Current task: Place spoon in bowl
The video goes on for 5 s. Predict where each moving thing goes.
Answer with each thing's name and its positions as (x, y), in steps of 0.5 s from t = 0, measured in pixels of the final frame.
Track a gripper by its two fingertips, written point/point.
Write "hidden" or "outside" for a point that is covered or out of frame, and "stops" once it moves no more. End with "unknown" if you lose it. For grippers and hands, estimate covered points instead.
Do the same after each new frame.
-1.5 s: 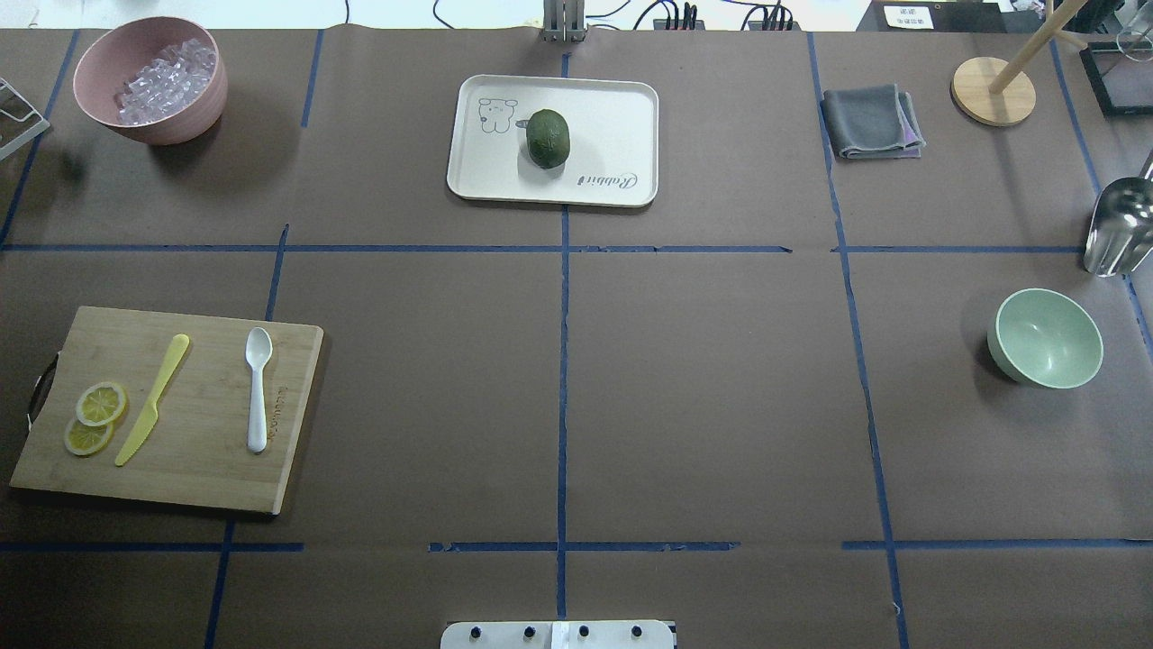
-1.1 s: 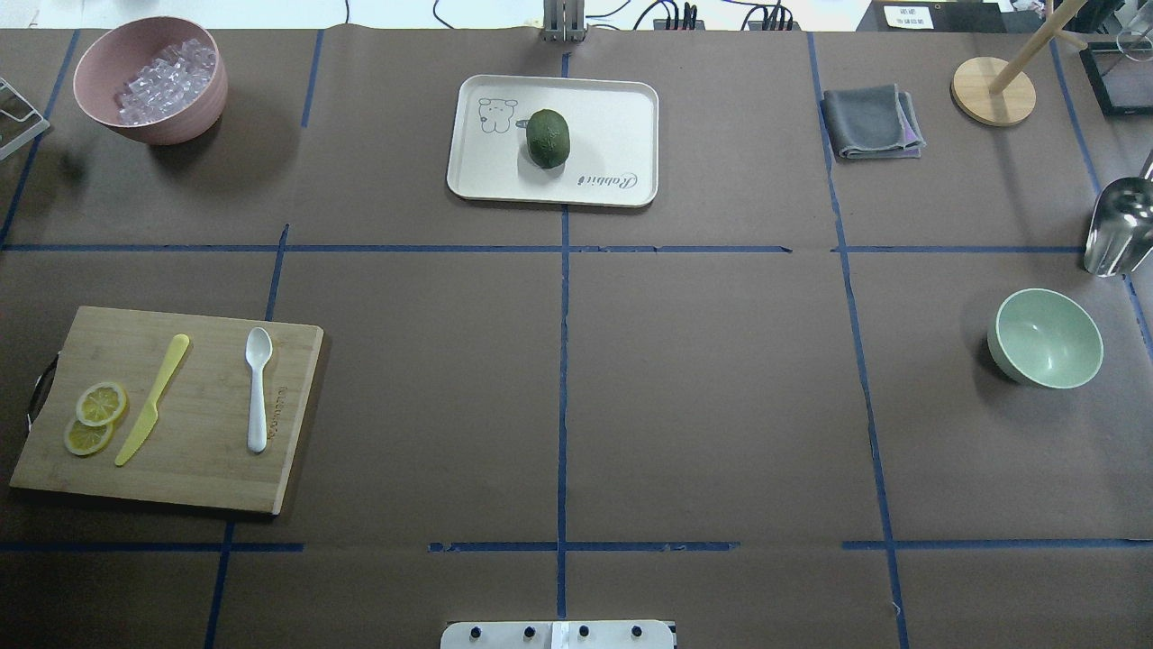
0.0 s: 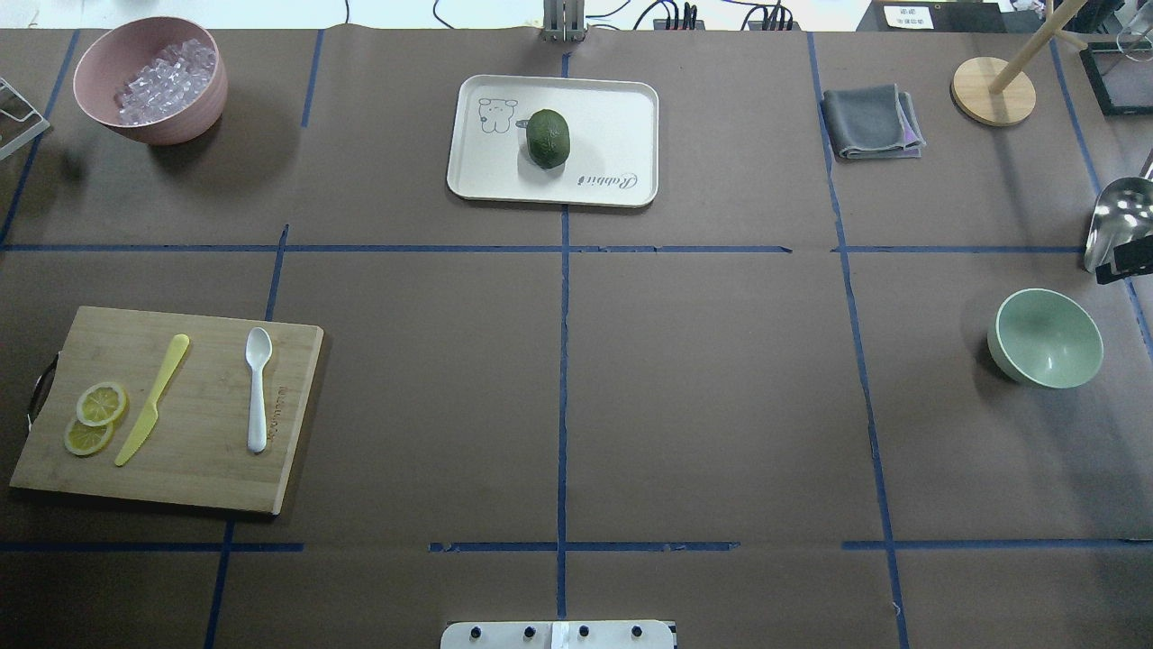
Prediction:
light green bowl: (1045, 339) (1045, 339) (1045, 339) (1039, 340) (1029, 318) (929, 276) (695, 322) (607, 348) (553, 366) stops
robot's right gripper: (1102, 274)/outside (1061, 322)/(1124, 326) (1054, 339)/(1115, 343) (1064, 344)/(1091, 346) (1066, 330)/(1069, 330) (962, 295)/(965, 296) (739, 338)/(742, 339) (628, 383)/(631, 384) (601, 380)/(604, 381) (603, 379)/(608, 380) (597, 374)/(619, 381)

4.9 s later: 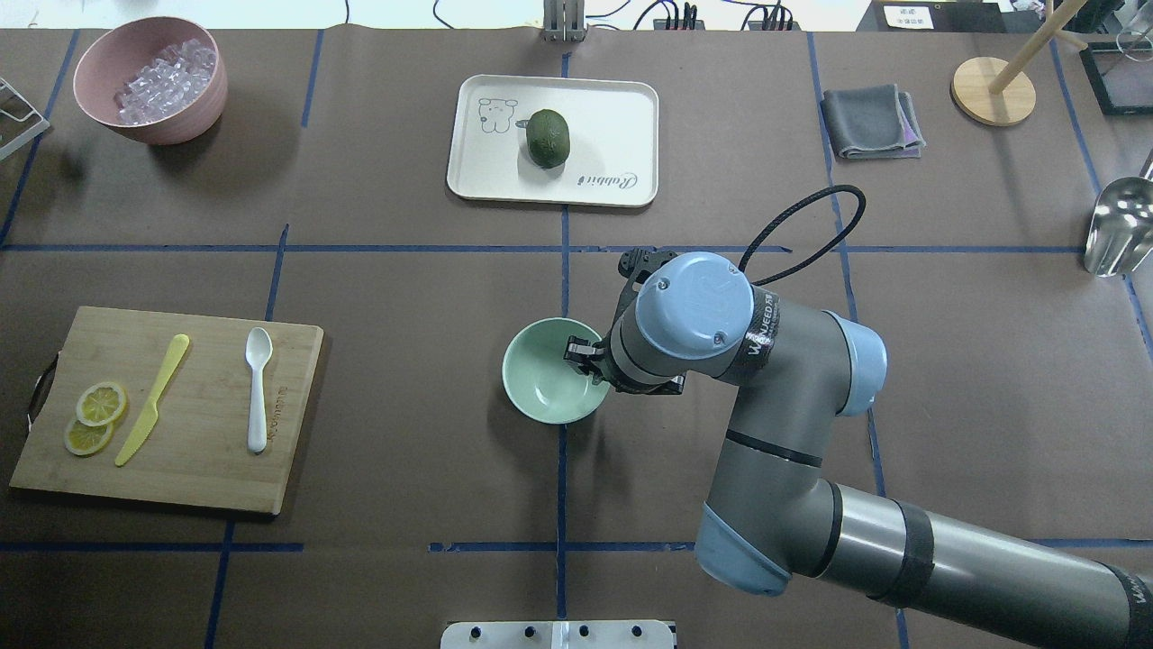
robot's left gripper: outside outside outside outside (56, 303)/(140, 301) (180, 341)/(257, 337) (212, 361)/(280, 355) (216, 370)/(280, 364) (217, 377)/(281, 372) (221, 380)/(281, 375) (226, 382)/(278, 378)
robot's right gripper: (600, 376)/(616, 381) (583, 362)/(633, 377) (584, 341)/(652, 363) (648, 288)/(723, 304) (789, 211)/(867, 218) (945, 188)/(1022, 182) (975, 189)/(1052, 181) stops

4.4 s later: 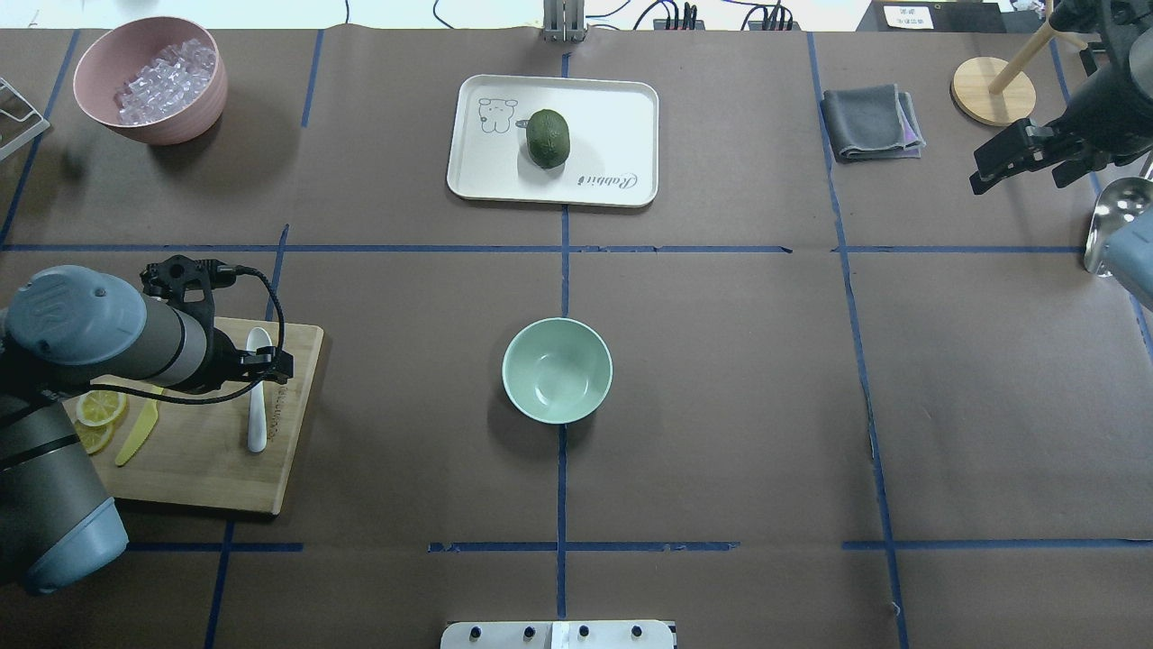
white plastic spoon: (258, 388) (258, 388) (257, 392) (278, 396) (381, 394) (484, 392) (545, 392) (552, 394) stops
robot's left gripper: (221, 380)/(281, 375) (226, 382)/(278, 378) (243, 382)/(266, 380) (252, 391)/(263, 390) (287, 377)/(300, 376) (460, 375)/(472, 372) (537, 370)/(548, 367) (540, 373)/(551, 370) (533, 387)/(575, 377) (508, 381)/(582, 362) (330, 316)/(411, 307)
robot's right gripper: (976, 188)/(1053, 181) (977, 187)/(1054, 180) (979, 185)/(1057, 178) (989, 182)/(1066, 176) (1014, 187)/(1091, 185) (1044, 198)/(1121, 197) (1046, 200)/(1124, 200) (1046, 199)/(1123, 199) (1051, 195)/(1128, 196) (1056, 196)/(1133, 196) (1139, 216)/outside

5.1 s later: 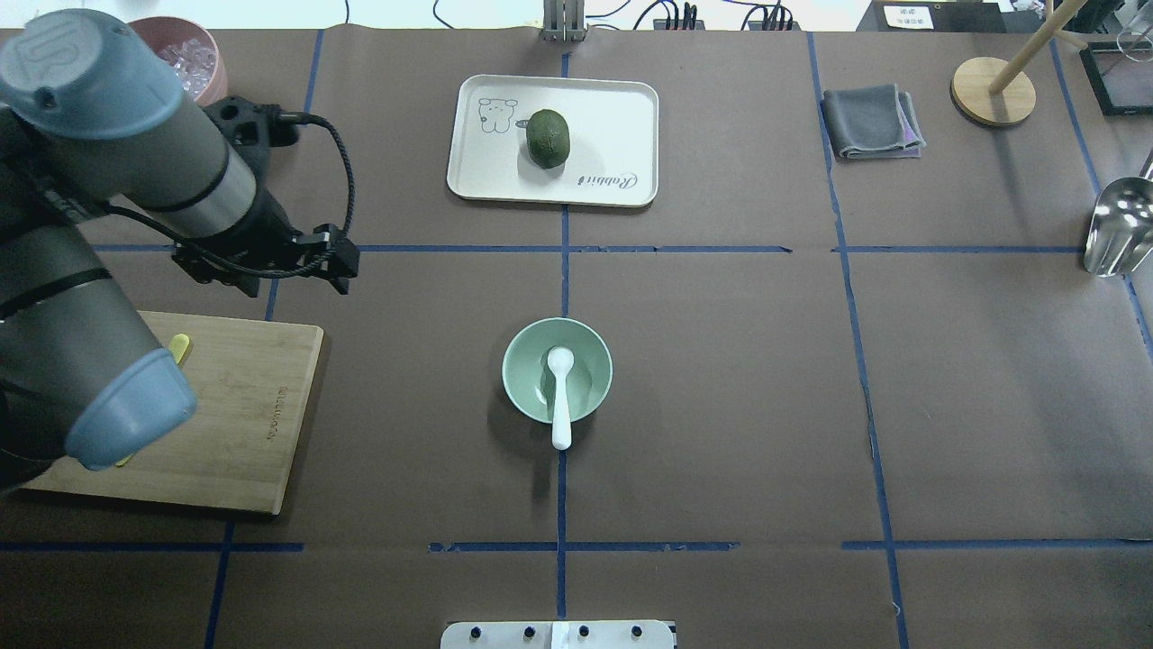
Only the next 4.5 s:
robot's left gripper: (265, 290)/(348, 287) (30, 209)/(114, 215) outside outside outside outside outside stops

